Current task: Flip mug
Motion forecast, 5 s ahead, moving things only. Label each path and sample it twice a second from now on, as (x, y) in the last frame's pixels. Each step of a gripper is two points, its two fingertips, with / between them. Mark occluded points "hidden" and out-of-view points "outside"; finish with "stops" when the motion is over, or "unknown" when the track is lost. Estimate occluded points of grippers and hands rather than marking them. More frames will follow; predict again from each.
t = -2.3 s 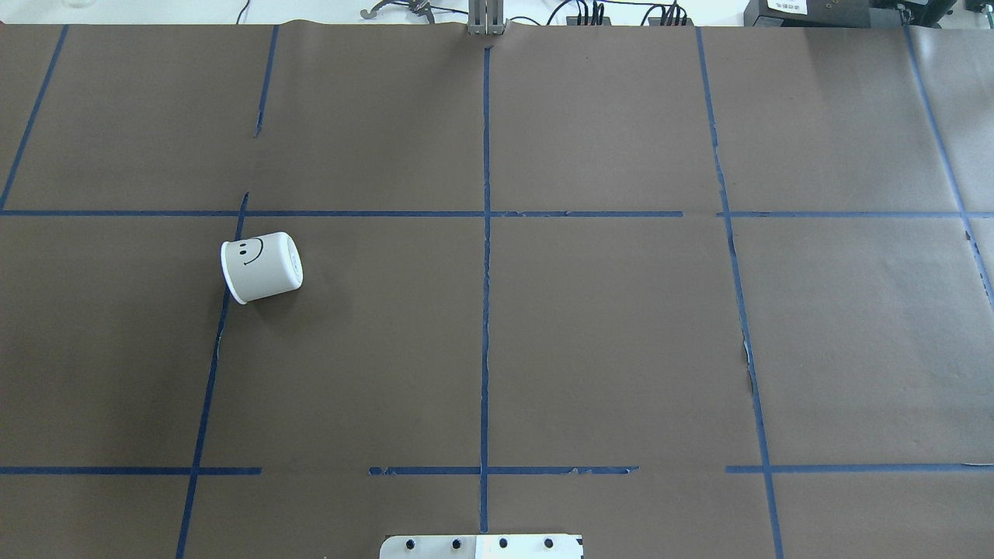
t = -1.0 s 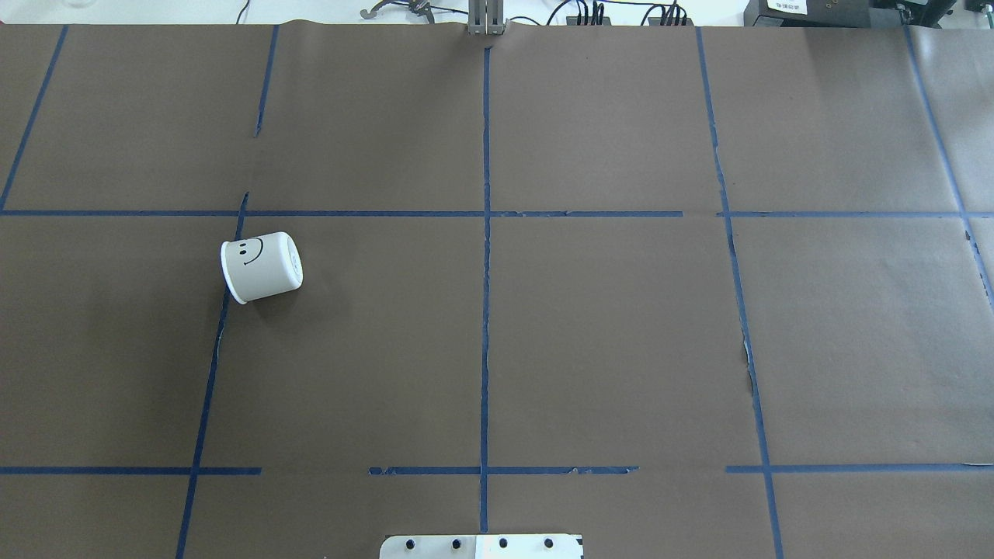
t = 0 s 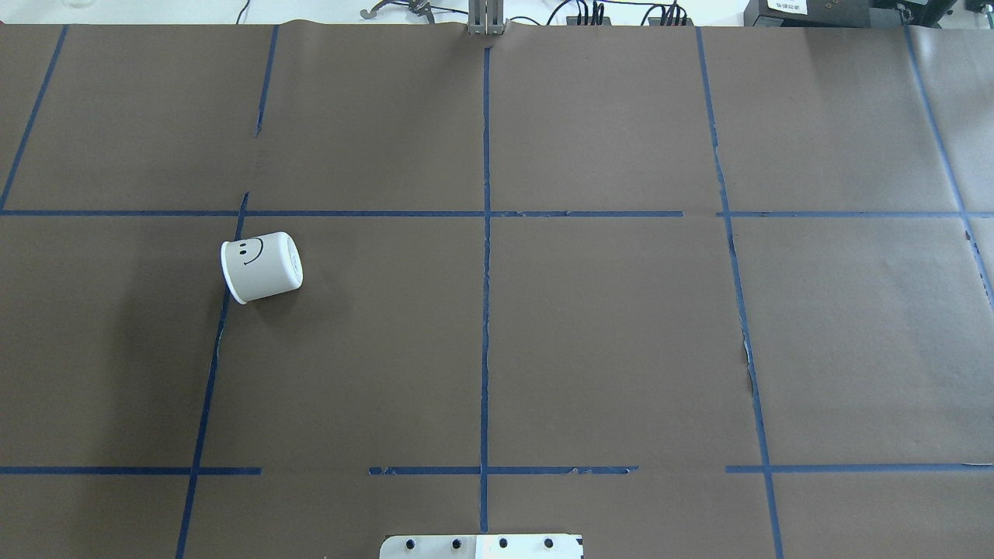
white smiley mug: (261, 267) (261, 267) (261, 267) (261, 267) (261, 267) (263, 267) (275, 266) (291, 265) (333, 248) (375, 231) (453, 276)
robot's left gripper: outside (18, 216)/(45, 194) (96, 235)/(114, 209) (172, 244)/(183, 215) (229, 262)/(239, 232) (254, 265)/(263, 239) (270, 253)/(270, 250) (292, 248)/(293, 246) (350, 222)/(352, 220) (417, 225)/(420, 223) (485, 265)/(488, 265)

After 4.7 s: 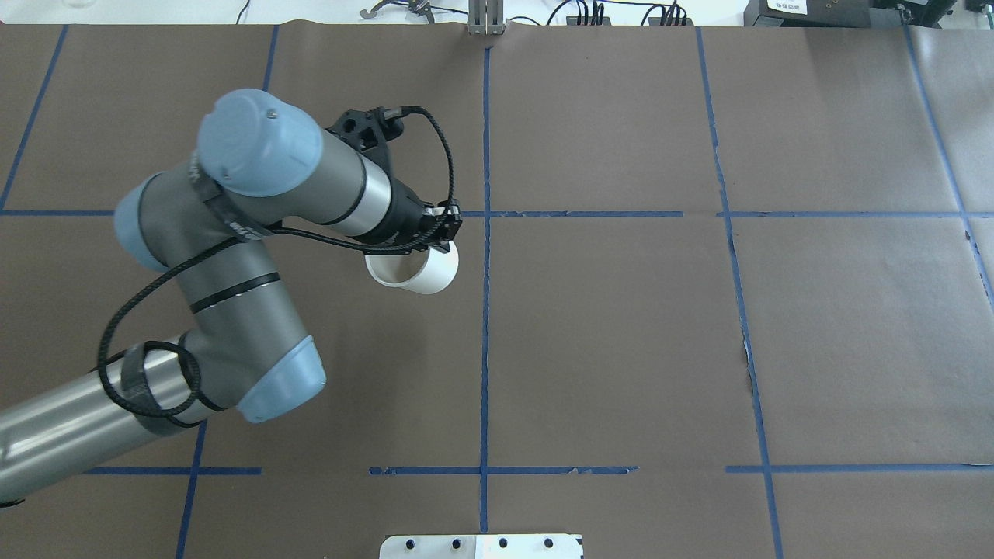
white smiley mug: (413, 262) (468, 280) (494, 281) (481, 279) (476, 285) stops
robot's left gripper: (439, 244)/(443, 243) (502, 280)/(505, 279) (520, 281)/(524, 281) (505, 281)/(509, 282) (491, 285)/(507, 286) (466, 272)/(527, 278) (432, 223)/(497, 226) (335, 174)/(401, 179) (194, 163)/(254, 175) outside/(54, 162) outside

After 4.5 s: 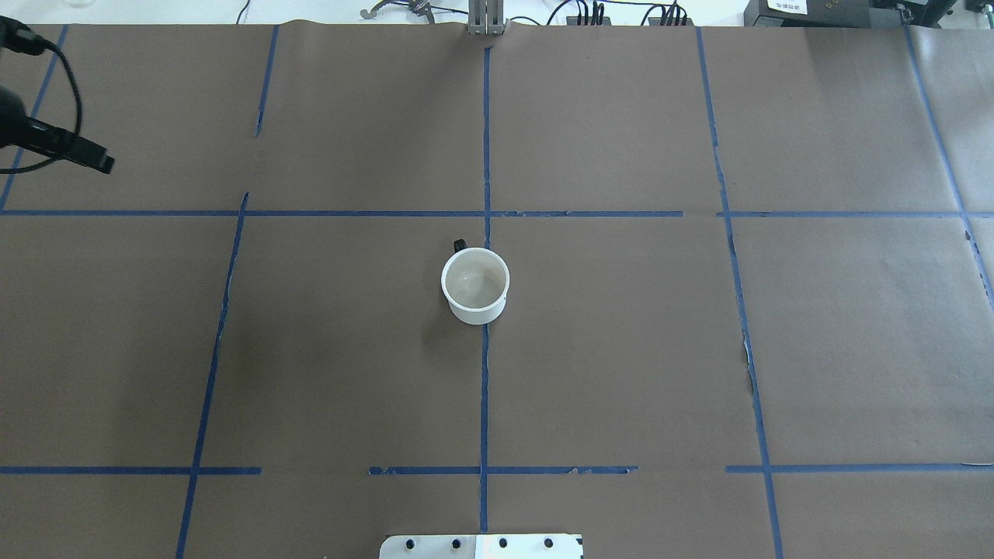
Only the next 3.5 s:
robot's left gripper: outside/(42, 161) outside outside outside stops

